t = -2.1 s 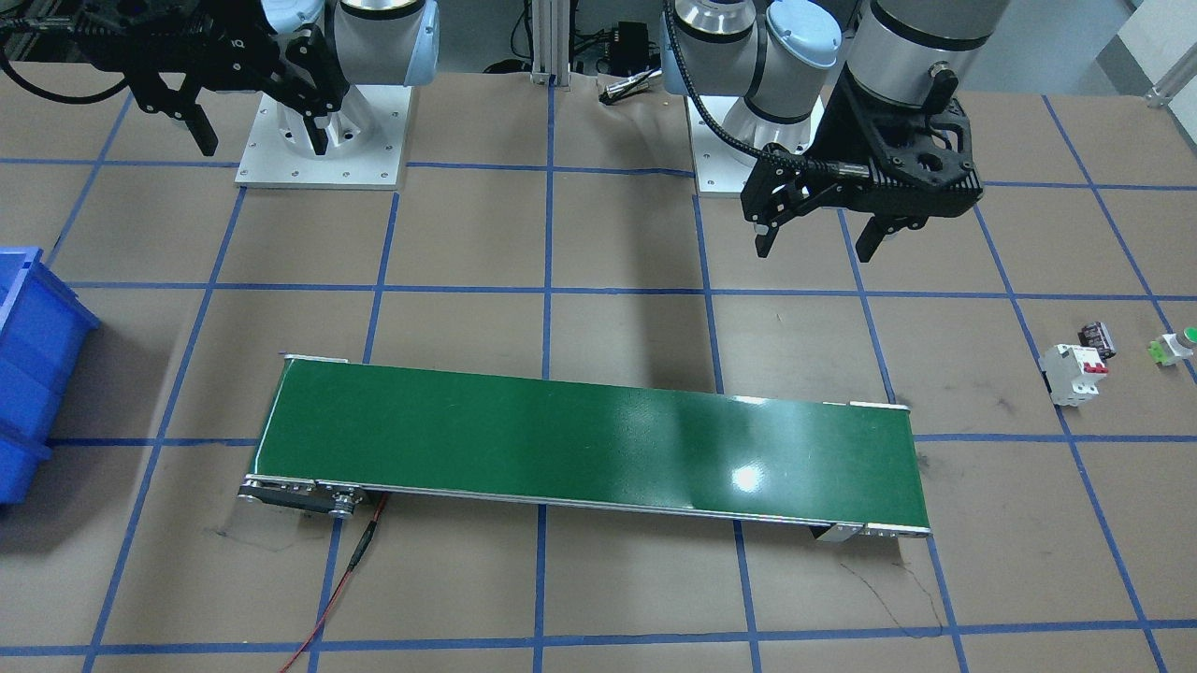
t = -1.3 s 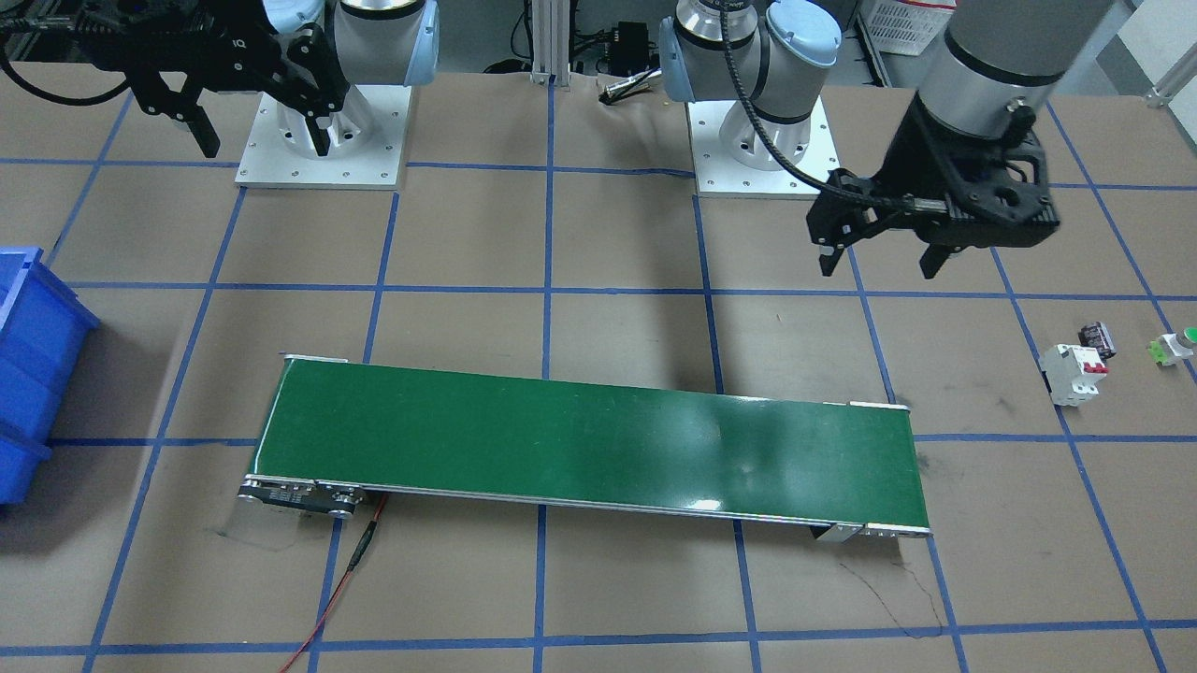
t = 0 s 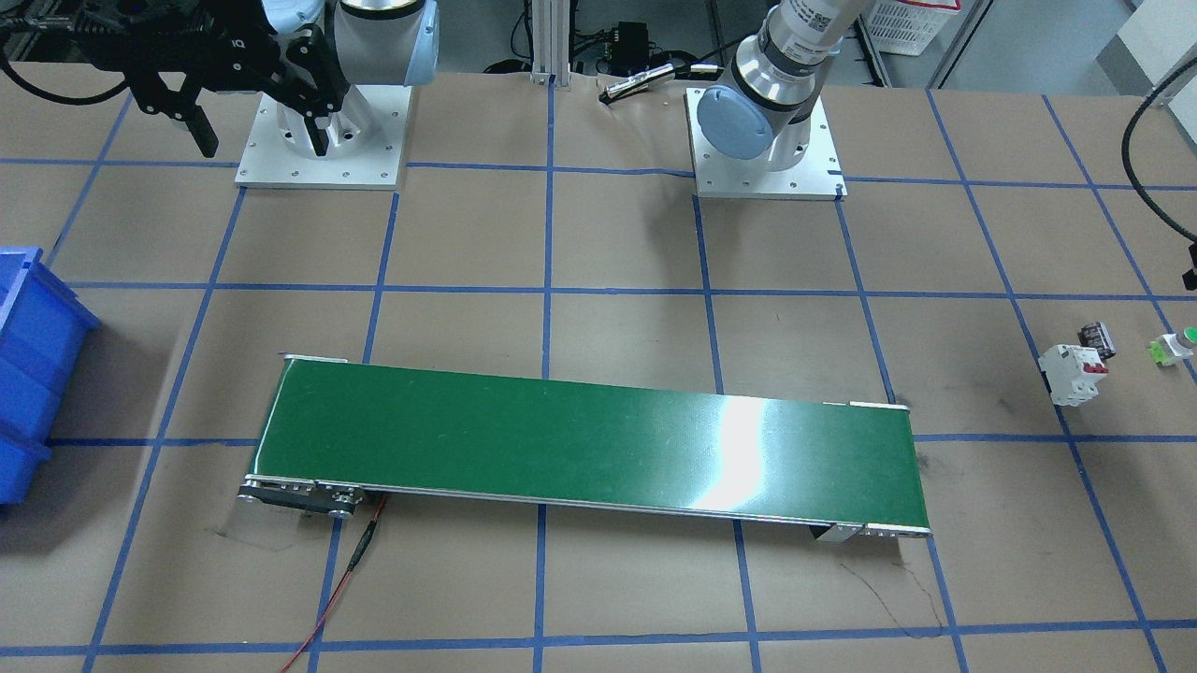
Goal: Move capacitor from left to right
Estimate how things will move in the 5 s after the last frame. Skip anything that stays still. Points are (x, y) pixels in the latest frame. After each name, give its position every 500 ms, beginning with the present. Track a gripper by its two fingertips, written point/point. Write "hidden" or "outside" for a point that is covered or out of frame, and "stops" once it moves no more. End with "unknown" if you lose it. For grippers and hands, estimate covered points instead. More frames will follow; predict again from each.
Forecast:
small dark cylindrical capacitor: (1098, 338) (1098, 338) (1098, 338) (1098, 338) (1098, 338) (1098, 338) (1098, 338) (1101, 337) (1099, 338) (1060, 360) (1021, 382)
robot's left gripper: outside/(1187, 284) outside/(1158, 330) (1193, 342)/(1131, 332) (1169, 343)/(1109, 334) (1146, 346)/(1090, 337) (1136, 347)/(1082, 340) (1128, 347)/(1076, 340) (1105, 349)/(1083, 346) (1114, 336)/(1095, 333) (1155, 312)/(1133, 310) (1086, 365)/(1061, 363)

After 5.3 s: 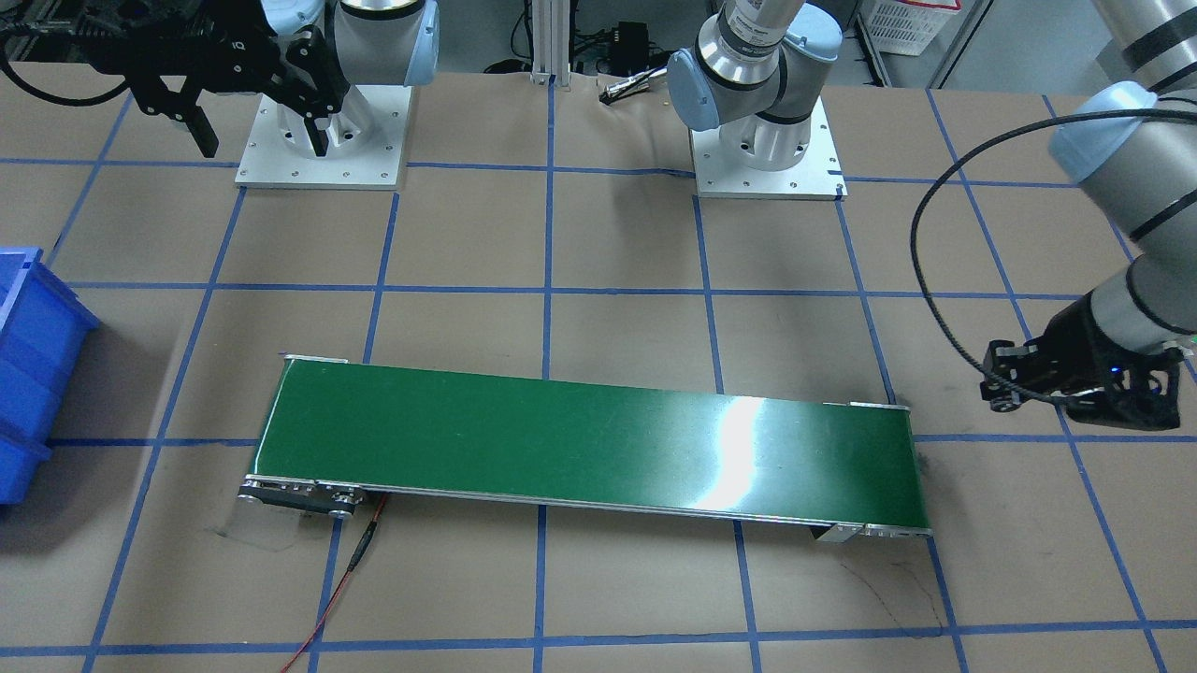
small dark cylindrical capacitor: (999, 394) (930, 435) (891, 457) (878, 463) (852, 464) (824, 465) (795, 465) (761, 462) (727, 458) (696, 456) (664, 454)
robot's left gripper: (1008, 396)/(981, 393) (920, 444)/(894, 440) (896, 466)/(870, 462) (890, 467)/(864, 464) (885, 474)/(856, 471) (885, 473)/(822, 470) (798, 372)/(718, 372) (761, 307)/(676, 301) (742, 287)/(657, 276) stops
robot's right gripper: (320, 152)/(218, 152) (320, 151)/(219, 151) (321, 151)/(219, 152) (321, 151)/(219, 152) (310, 156)/(207, 157) (318, 239)/(217, 244) (337, 371)/(244, 378) (372, 391)/(294, 400) (381, 394)/(311, 410) stops

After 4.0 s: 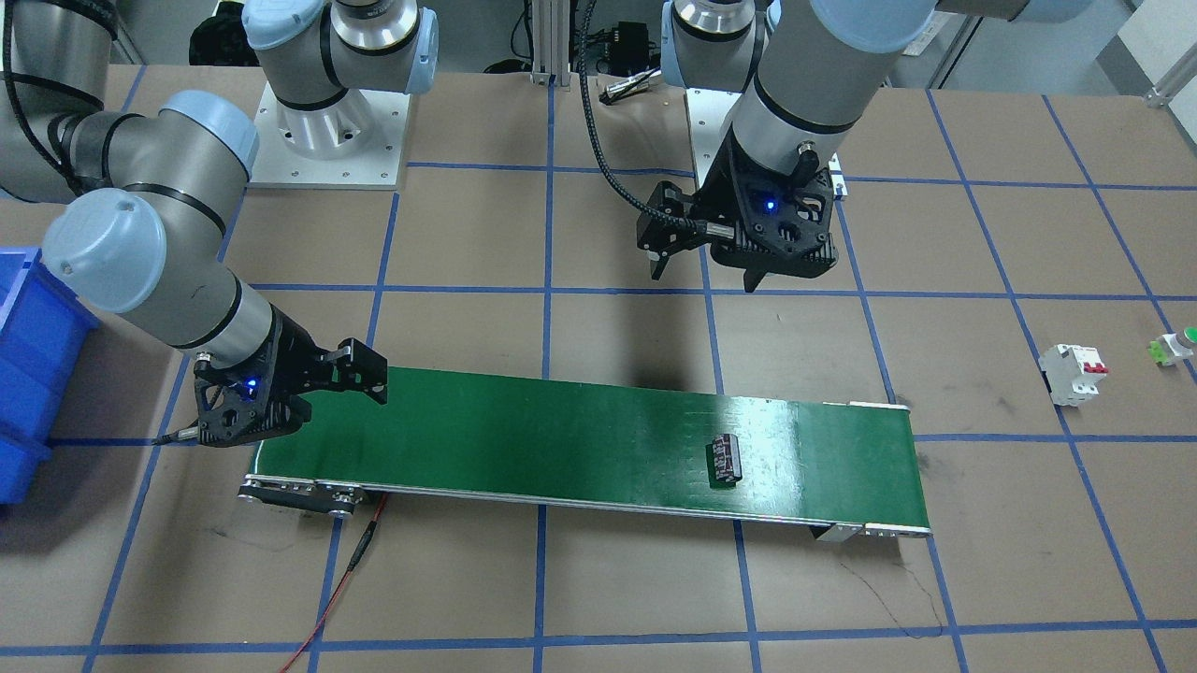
small dark cylindrical capacitor: (724, 458) (693, 456) (661, 453) (628, 450) (592, 447) (560, 444) (526, 442) (491, 439) (459, 436) (427, 435) (366, 439)
robot's right gripper: (382, 395)/(311, 411) (380, 397)/(310, 412) (385, 398)/(316, 413) (393, 401)/(324, 416) (390, 402)/(321, 416) (407, 406)/(337, 417) (430, 413)/(358, 425) (457, 412)/(384, 419) (465, 417)/(394, 419) (444, 424)/(388, 424) (413, 429)/(388, 430)

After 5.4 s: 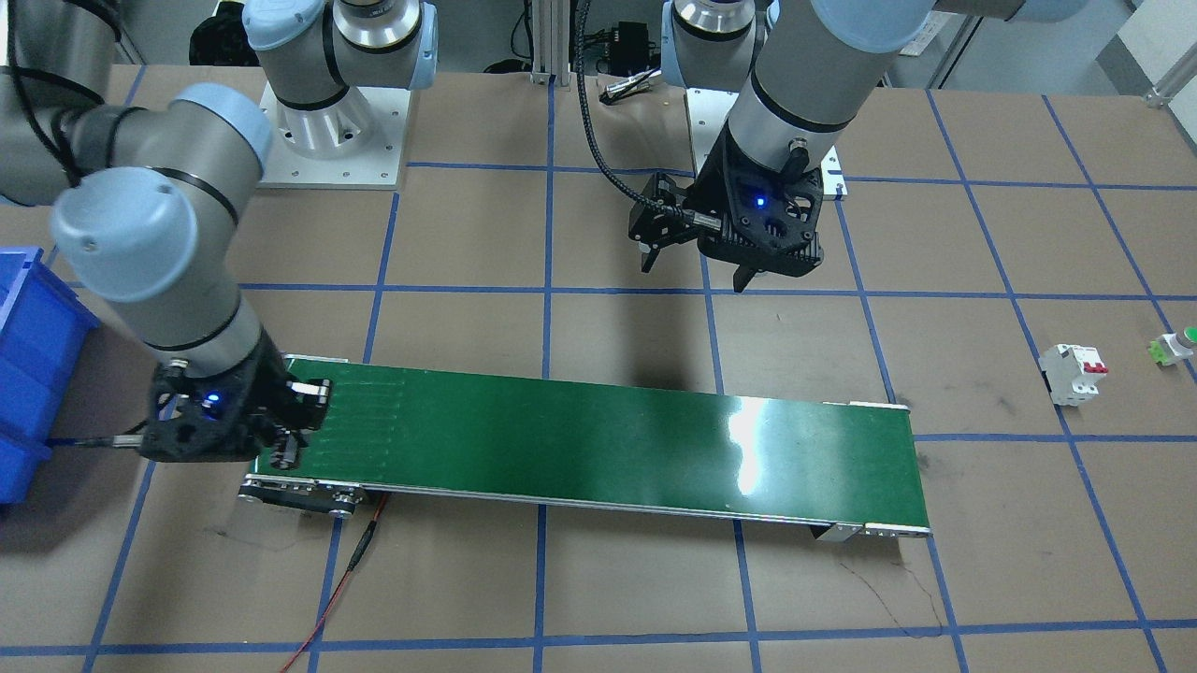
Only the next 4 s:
robot's right gripper: (307, 436)/(278, 437) (28, 375)/outside outside outside (41, 261)/outside (213, 201)/(107, 211) (318, 184)/(215, 183) (315, 218)/(209, 215) (303, 240)/(195, 237)

